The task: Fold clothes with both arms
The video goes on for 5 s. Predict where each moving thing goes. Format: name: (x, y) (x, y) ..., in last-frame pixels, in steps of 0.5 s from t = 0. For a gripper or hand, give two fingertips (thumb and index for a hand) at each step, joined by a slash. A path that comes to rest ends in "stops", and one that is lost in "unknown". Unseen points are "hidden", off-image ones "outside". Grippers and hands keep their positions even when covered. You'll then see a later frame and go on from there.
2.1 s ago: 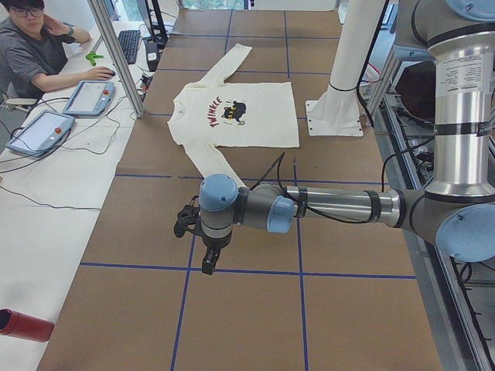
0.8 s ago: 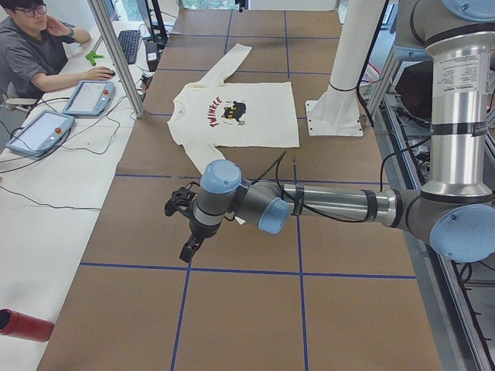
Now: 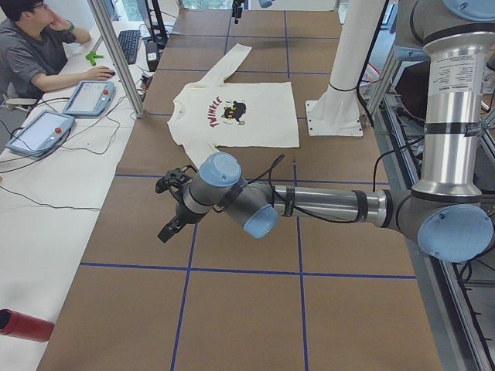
robot's right gripper: (237, 25)/(234, 18) (236, 41)/(236, 37) (236, 45)/(236, 40) (238, 48)/(238, 43) (238, 48)/(238, 44) (238, 48)/(238, 46) (236, 46)/(235, 46) (232, 43)/(232, 43) (218, 39)/(218, 39) (198, 55)/(198, 55) (190, 86)/(190, 86)

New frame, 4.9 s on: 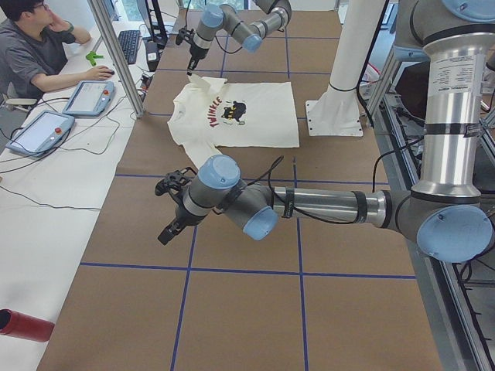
robot's left gripper: (165, 241)/(185, 223) (166, 245)/(186, 226) (166, 246)/(187, 228) (164, 243)/(185, 225) (167, 224)/(188, 207) (200, 216)/(216, 198) (222, 214)/(237, 198) (245, 210)/(257, 195) (253, 213)/(262, 201) (254, 214)/(263, 203) (255, 213)/(258, 209)
robot's right gripper: (190, 76)/(190, 76) (196, 108)/(196, 108) (197, 114)/(198, 113) (194, 114)/(200, 103) (191, 86)/(195, 74) (204, 57)/(203, 47) (216, 38)/(214, 30) (222, 33)/(219, 25) stops

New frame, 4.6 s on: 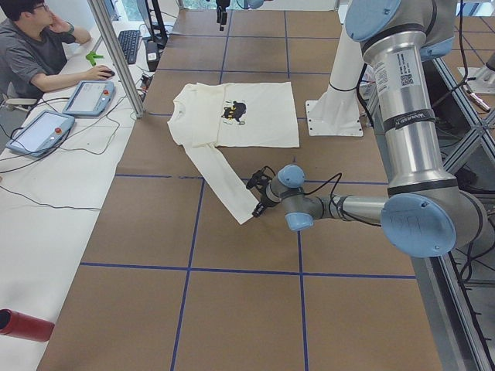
cream long-sleeve printed shirt: (232, 127) (232, 126) (231, 125) (231, 124) (231, 120) (231, 118) (231, 116) stops
hand on the left: (49, 25)/(46, 10) (49, 25)/(46, 10) (49, 25)/(46, 10) (49, 24)/(46, 10) (49, 20)/(46, 8) (75, 24)/(75, 16) (121, 34)/(130, 32) (127, 36)/(136, 35) (127, 36)/(136, 35) (127, 36)/(136, 34) (123, 34)/(132, 33)
hand on the right: (105, 68)/(113, 71) (105, 68)/(113, 71) (105, 68)/(113, 72) (105, 68)/(114, 72) (105, 68)/(114, 72) (105, 68)/(114, 72) (105, 68)/(114, 72) (105, 68)/(114, 72) (103, 65)/(112, 69) (98, 59)/(106, 62) (93, 53)/(101, 55)
robot's left gripper: (254, 214)/(262, 204) (256, 211)/(257, 210) (247, 203)/(247, 202) (214, 172)/(214, 172) (196, 130)/(196, 130) (190, 93)/(190, 93) (206, 88)/(206, 88) (211, 85)/(211, 85) (214, 80)/(218, 76) (213, 79)/(221, 67) (216, 92)/(225, 81)
robot's right gripper: (222, 32)/(220, 25) (222, 32)/(220, 25) (224, 32)/(221, 25) (228, 29)/(226, 21) (230, 24)/(227, 17) (230, 24)/(227, 16) (230, 23)/(227, 15) (229, 23)/(227, 15) (229, 23)/(226, 15) (227, 24)/(224, 16) (230, 33)/(227, 26)

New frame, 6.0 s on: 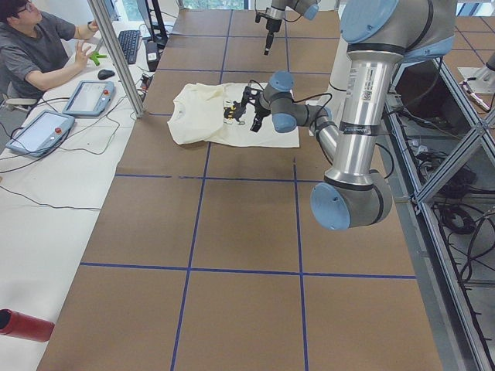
hand on the left: (93, 25)/(98, 22) (82, 47)/(79, 51) stops
robot's left gripper: (252, 130)/(256, 114) (282, 145)/(281, 136) (294, 151)/(293, 142) (303, 147)/(301, 140) (303, 146)/(302, 139) (300, 147)/(298, 141) (297, 148)/(296, 143) (297, 147)/(296, 143) (296, 144)/(296, 144) (295, 143)/(295, 143) (291, 142)/(290, 142)
robot's right gripper: (266, 56)/(267, 52) (279, 65)/(281, 60) (281, 66)/(283, 62) (281, 66)/(283, 62) (281, 66)/(283, 62) (281, 66)/(283, 62) (280, 66)/(282, 62) (280, 66)/(282, 62) (280, 66)/(282, 62) (281, 67)/(283, 63) (284, 72)/(287, 68)

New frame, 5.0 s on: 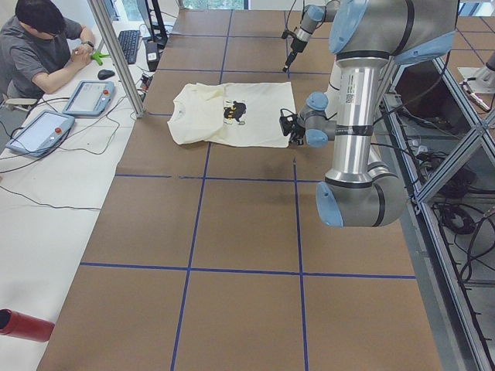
robot's left gripper: (291, 142)/(290, 142) (288, 140)/(288, 140) (288, 140)/(288, 139) (288, 140)/(288, 139) (288, 140)/(288, 140) (288, 140)/(288, 139) (288, 139)/(288, 139) (288, 139)/(288, 138) (295, 121)/(294, 121) (298, 99)/(298, 99) (257, 101)/(257, 101)
robot's right gripper: (284, 72)/(287, 69) (285, 81)/(287, 78) (286, 83)/(288, 80) (288, 84)/(290, 81) (289, 85)/(290, 81) (289, 85)/(290, 82) (290, 85)/(290, 84) (289, 84)/(289, 84) (291, 71)/(291, 71) (291, 51)/(291, 51) (265, 56)/(266, 56)

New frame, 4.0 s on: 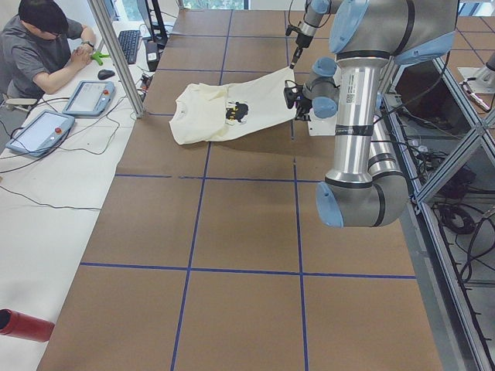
cream long-sleeve printed shirt: (234, 108) (230, 111) (226, 114) (223, 116) stops
robot's left gripper: (296, 119)/(296, 119) (297, 99)/(297, 98) (254, 102)/(254, 101) (223, 112)/(223, 112) (204, 127)/(204, 127) (196, 138)/(196, 138) (193, 141)/(193, 139) (203, 139)/(207, 129) (234, 145)/(238, 130) (244, 151)/(245, 142) (245, 151)/(246, 143)
robot's right gripper: (291, 69)/(291, 69) (290, 50)/(290, 50) (263, 56)/(263, 56) (229, 58)/(229, 58) (212, 70)/(212, 70) (207, 79)/(207, 79) (207, 80)/(207, 80) (206, 80)/(211, 73) (210, 76)/(214, 68) stops

